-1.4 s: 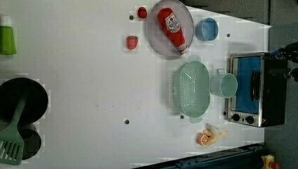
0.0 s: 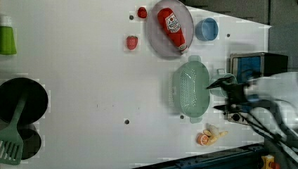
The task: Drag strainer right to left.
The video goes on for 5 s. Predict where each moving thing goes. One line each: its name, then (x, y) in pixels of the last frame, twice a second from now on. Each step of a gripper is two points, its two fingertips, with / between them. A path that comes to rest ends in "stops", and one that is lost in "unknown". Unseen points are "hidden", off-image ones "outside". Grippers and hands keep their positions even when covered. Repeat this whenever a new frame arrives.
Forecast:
green oval strainer: (190, 90) (190, 90) (190, 90) (189, 90) (181, 90) (169, 90) (157, 91) (144, 91) (132, 92) (124, 93) (125, 94)
black robot gripper: (206, 88)/(213, 107) (195, 84)/(200, 103) (185, 85)/(188, 103) (180, 85)/(182, 104) (170, 84)/(171, 104) (156, 83)/(156, 105) (142, 83)/(142, 106) (127, 83)/(128, 107) (112, 83)/(113, 108) (107, 82)/(111, 107) (122, 78)/(128, 103)

